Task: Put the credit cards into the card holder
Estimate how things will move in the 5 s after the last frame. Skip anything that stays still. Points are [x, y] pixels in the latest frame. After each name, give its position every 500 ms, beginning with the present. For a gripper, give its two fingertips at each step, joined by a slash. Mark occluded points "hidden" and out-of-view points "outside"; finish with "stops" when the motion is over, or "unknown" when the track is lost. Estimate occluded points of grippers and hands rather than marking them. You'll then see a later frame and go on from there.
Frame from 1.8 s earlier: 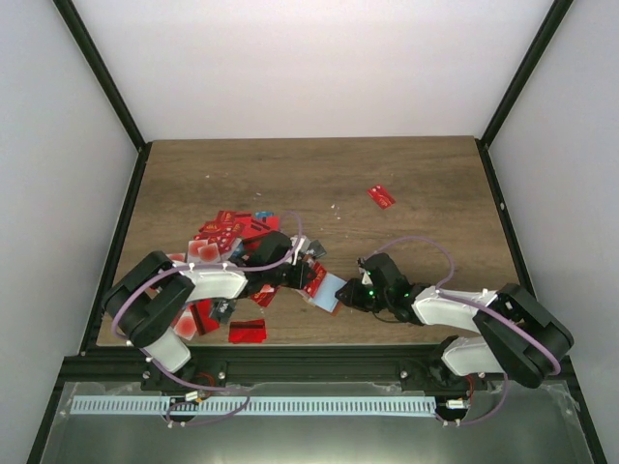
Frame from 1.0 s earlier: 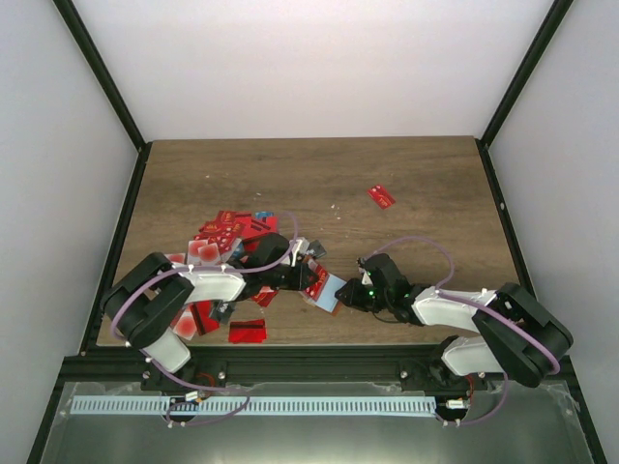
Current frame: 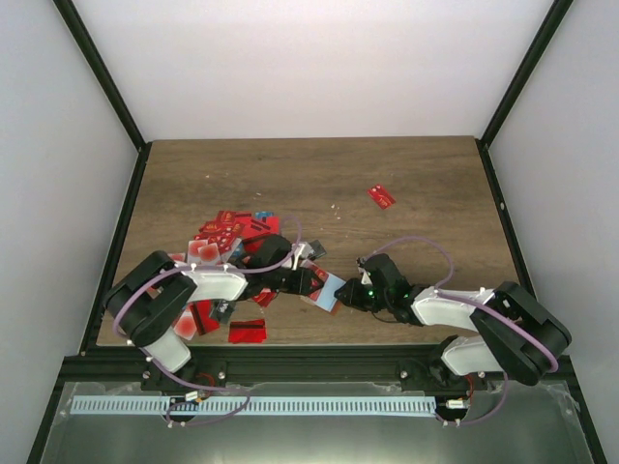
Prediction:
red credit card: [315, 282] [314, 283] [315, 284] [319, 285] [323, 287] [326, 288] [328, 290] [330, 292] stops
robot's left gripper: [313, 283]/[323, 284] [305, 276]/[320, 279] [303, 275]/[317, 278] [310, 280]/[323, 284] [318, 286]/[331, 289] [323, 281]/[334, 285] [319, 281]/[331, 284] [325, 283]/[336, 286] [323, 281]/[335, 284] [327, 281]/[328, 282] [325, 289]/[325, 289]

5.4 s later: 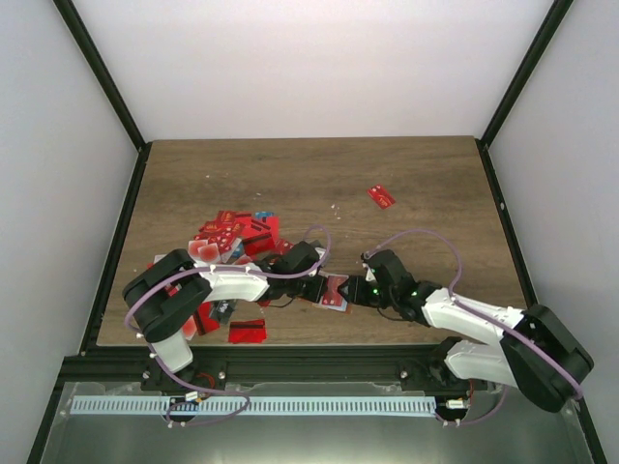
robot's left gripper: [326, 289]/[326, 289] [326, 289]/[326, 289] [328, 290]/[328, 290] [340, 296]/[340, 296] [319, 277]/[321, 278] [249, 270]/[264, 269] [229, 259]/[245, 254] [238, 250]/[253, 245] [243, 242]/[257, 237] [248, 242]/[259, 238] [254, 245]/[262, 241]
robot's right gripper: [339, 289]/[349, 291] [336, 291]/[347, 293] [335, 291]/[345, 293] [337, 288]/[347, 290] [328, 287]/[338, 289] [296, 271]/[305, 272] [270, 245]/[280, 245] [263, 235]/[271, 235] stops

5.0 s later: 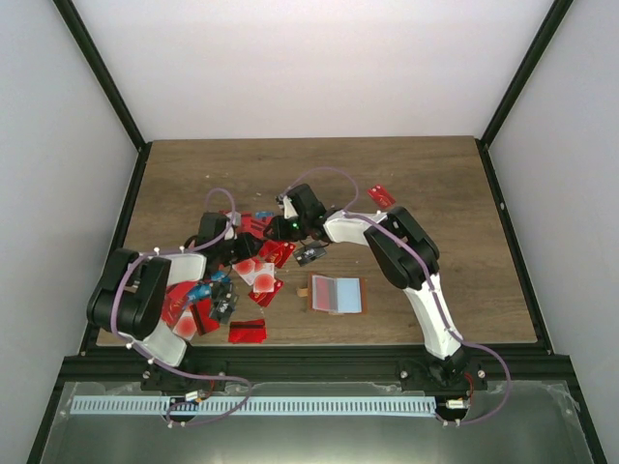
red card with black stripe: [267, 246] [270, 248] [270, 248] [270, 248] [270, 248] [272, 249] [275, 249] [279, 249] [285, 249] [293, 249] [296, 248]
robot's left gripper: [254, 245]/[262, 242] [254, 242]/[263, 238] [246, 246]/[257, 241] [249, 244]/[260, 240] [253, 242]/[264, 238] [266, 245]/[274, 240] [269, 247]/[277, 242] [273, 246]/[281, 241] [280, 244]/[284, 241] [285, 248]/[285, 248] [278, 245]/[280, 244]
robot's right gripper: [265, 234]/[272, 234] [270, 235]/[277, 235] [273, 235]/[280, 236] [276, 237]/[282, 238] [276, 237]/[282, 238] [277, 237]/[283, 237] [278, 237]/[283, 238] [280, 240]/[285, 240] [284, 244]/[286, 244] [287, 246]/[288, 247] [302, 243]/[306, 243]

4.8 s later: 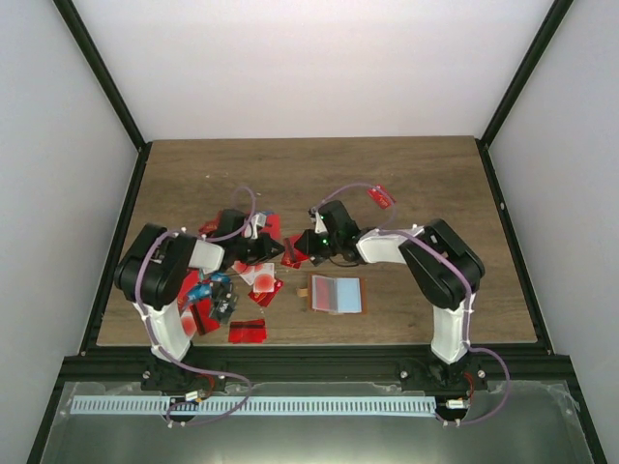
red VIP credit card: hidden hidden [228, 232] [228, 232] [228, 232] [232, 229] [234, 228] [249, 224] [264, 220] [260, 219] [256, 220]
robot's left gripper: [284, 248]/[284, 248] [240, 223]/[257, 218] [188, 225]/[207, 216] [195, 220]/[211, 213] [206, 219]/[221, 213] [222, 223]/[235, 218] [224, 227]/[237, 221] [213, 214]/[228, 208] [236, 236]/[246, 231] [249, 227]/[251, 225] [250, 223]/[250, 223]
robot's right gripper: [296, 245]/[299, 245] [296, 244]/[304, 244] [247, 236]/[258, 239] [226, 226]/[238, 232] [219, 228]/[232, 234] [235, 232]/[241, 235] [238, 233]/[238, 233] [255, 233]/[255, 233] [278, 238]/[278, 238] [271, 238]/[271, 238] [271, 239]/[271, 239]

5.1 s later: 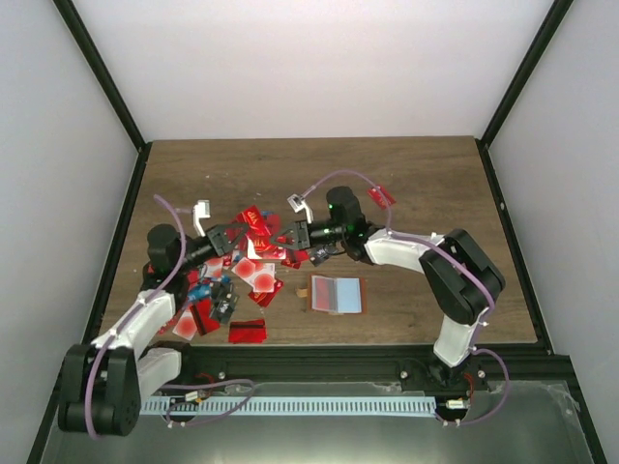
red VIP credit card: [255, 220] [259, 231] [288, 254] [330, 283] [332, 285] [331, 287] [331, 288] [330, 289] [330, 289] [336, 295] [342, 298]
robot's left gripper: [248, 224]/[248, 224] [238, 226]/[238, 226] [300, 265]/[300, 265] [332, 283]/[332, 283] [326, 280]/[326, 280] [326, 286]/[326, 286] [331, 286]/[331, 286] [328, 287]/[328, 287] [327, 287]/[327, 287] [334, 292]/[334, 292] [339, 295]/[339, 295]
robot's right gripper: [271, 240]/[271, 240] [276, 253]/[286, 254] [333, 258]/[349, 261] [367, 289]/[382, 296] [360, 285]/[374, 291] [358, 285]/[371, 292] [356, 287]/[368, 292] stops

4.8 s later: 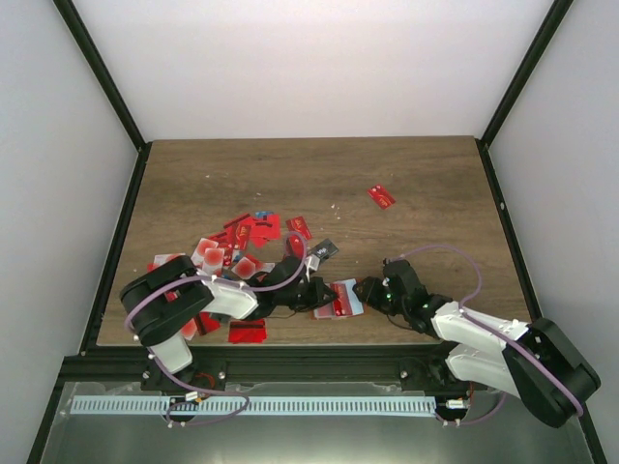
red VIP credit card: [340, 299] [344, 298] [345, 298] [346, 301] [346, 302] [345, 303] [345, 303] [345, 302] [344, 301] [336, 302] [325, 303]
robot's left gripper: [337, 296]/[337, 296] [341, 293]/[341, 293] [343, 295]/[343, 295] [340, 299]/[346, 296] [331, 299]/[343, 296] [336, 293]/[336, 293] [335, 300]/[335, 300] [338, 300]/[338, 300] [339, 300]/[339, 300] [334, 291]/[334, 291] [300, 277]/[301, 277]
robot's right gripper: [354, 288]/[365, 293] [353, 287]/[364, 293] [353, 287]/[364, 293] [354, 288]/[365, 294] [358, 289]/[370, 295] [351, 288]/[361, 291] [348, 297]/[359, 300] [346, 297]/[357, 301] [342, 301]/[352, 303] [333, 302]/[344, 304] [311, 303]/[323, 304]

